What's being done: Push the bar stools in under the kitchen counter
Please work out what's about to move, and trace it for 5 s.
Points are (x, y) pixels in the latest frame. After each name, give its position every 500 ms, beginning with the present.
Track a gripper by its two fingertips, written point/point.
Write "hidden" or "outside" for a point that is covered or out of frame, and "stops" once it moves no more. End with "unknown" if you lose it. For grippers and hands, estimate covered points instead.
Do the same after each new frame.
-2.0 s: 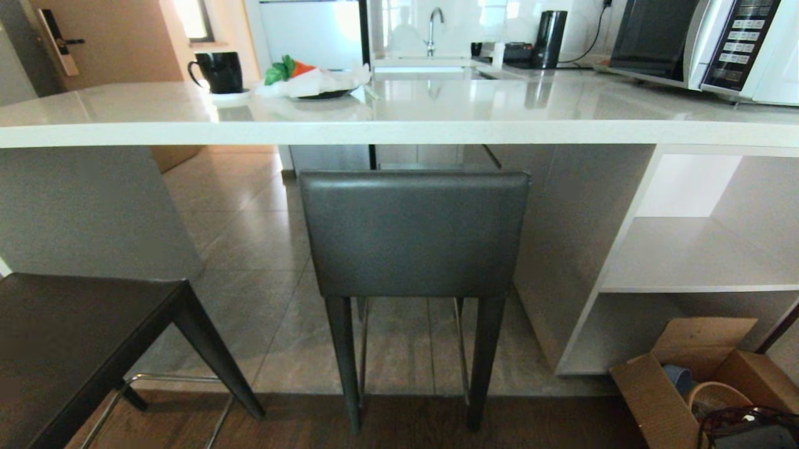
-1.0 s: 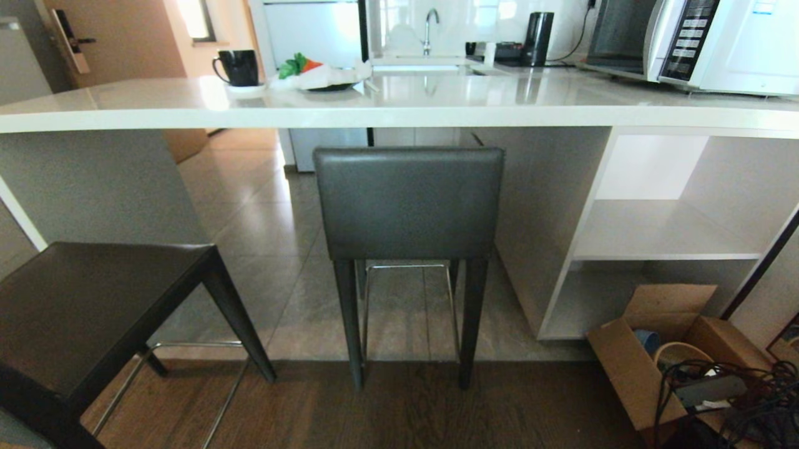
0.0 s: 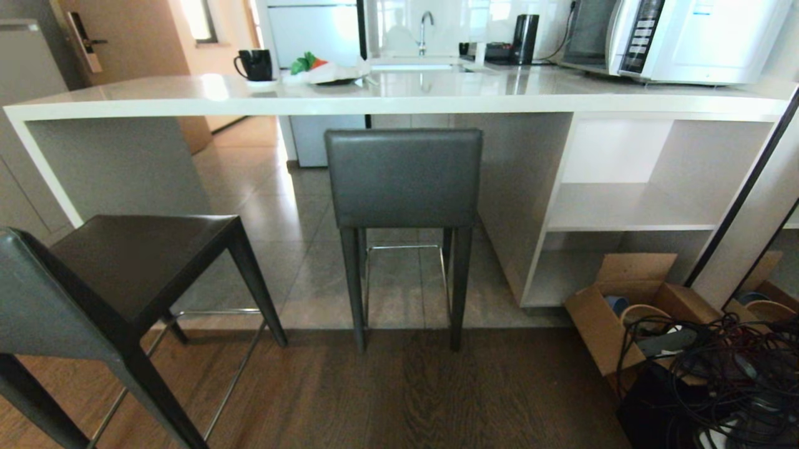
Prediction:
dark gray leather bar stool: (117, 314) (133, 313) (156, 312) (191, 311) (226, 311) (271, 310) (331, 309) (401, 308) (419, 307) stops
robot's left gripper: outside outside outside outside outside outside outside outside outside outside (49, 302)/(51, 302)

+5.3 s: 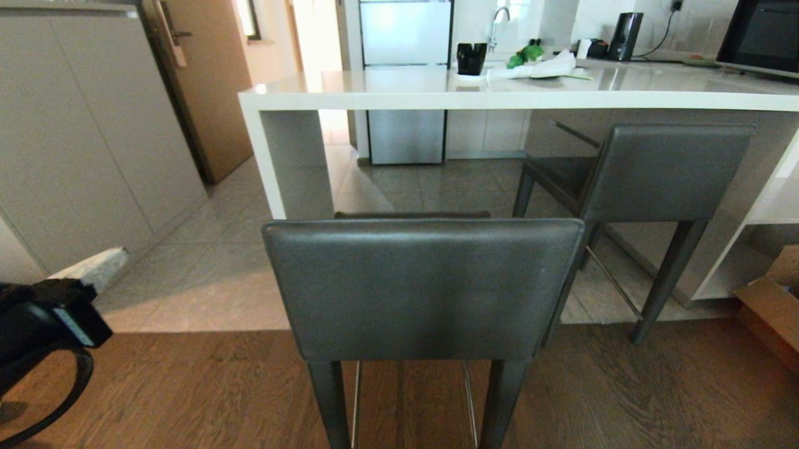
dark gray leather bar stool: (421, 307) (421, 307) (421, 307) (424, 304) (429, 300) (434, 296) (436, 291) (436, 286) (429, 280) (418, 275) (417, 274)
robot's left gripper: (133, 237)/(135, 237) (235, 238)/(237, 238) (260, 248)/(262, 248) (276, 246)/(278, 246) (292, 227)/(294, 228) (316, 228)/(318, 228) (320, 231)/(322, 232) (323, 209)/(324, 209) (312, 213)/(314, 213) (310, 213)/(312, 213) (321, 198)/(323, 198)
robot's right gripper: outside (667, 206)/(669, 205) (603, 212)/(606, 211) (590, 229)/(592, 229) (577, 233)/(579, 232) (558, 207)/(560, 207) (551, 222)/(553, 222) (547, 239)/(549, 239) (533, 224)/(535, 223) (526, 206)/(528, 205) (534, 207)/(536, 207)

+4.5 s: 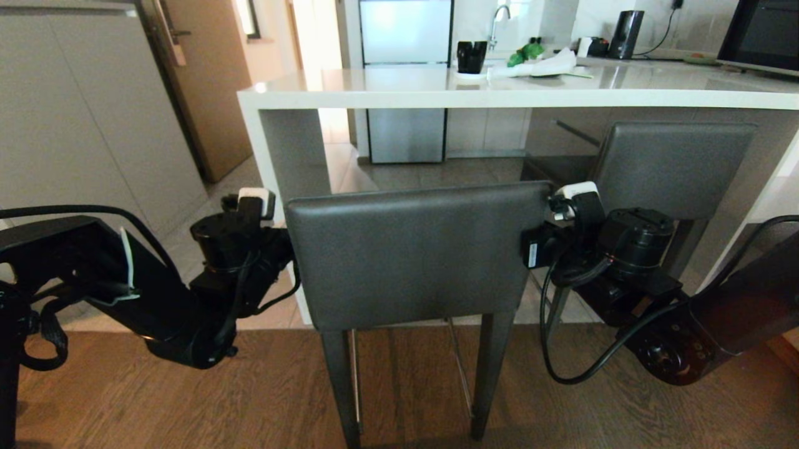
robot's left gripper: (311, 212)/(313, 212) (322, 198)/(323, 198) (314, 220)/(315, 221) (256, 213)/(257, 213) (257, 229)/(259, 229) (288, 232)/(290, 232) (308, 228)/(310, 228) (295, 226)/(297, 226) (260, 227)/(262, 227) (295, 232)/(297, 232) (307, 221)/(309, 221)

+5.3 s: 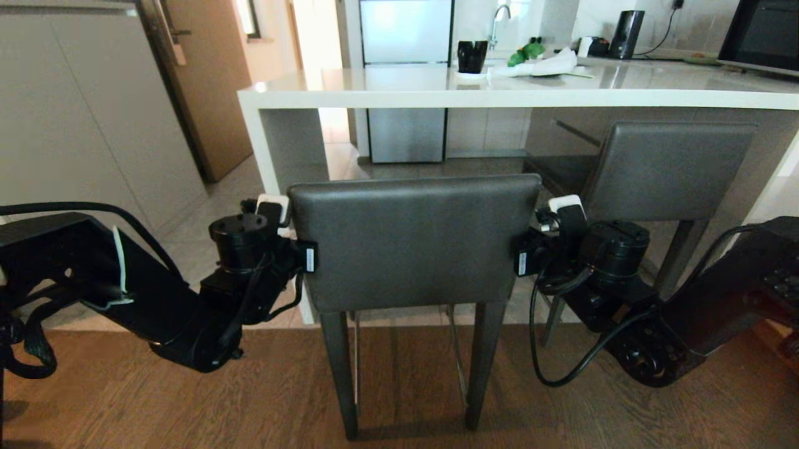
robot's left gripper: (307, 221)/(308, 221) (308, 220)/(310, 220) (306, 216)/(308, 216) (305, 213)/(306, 213) (306, 212)/(308, 212) (306, 210)/(308, 211) (306, 210)/(307, 210) (306, 210)/(308, 211) (305, 212)/(306, 212) (278, 223)/(280, 223) (243, 252)/(245, 252)
robot's right gripper: (524, 216)/(526, 215) (520, 220)/(522, 220) (526, 208)/(528, 207) (524, 197)/(526, 196) (526, 194)/(527, 194) (526, 194)/(528, 193) (526, 194)/(528, 193) (526, 196)/(528, 196) (529, 198)/(531, 197) (543, 199)/(545, 198) (601, 224)/(603, 224)

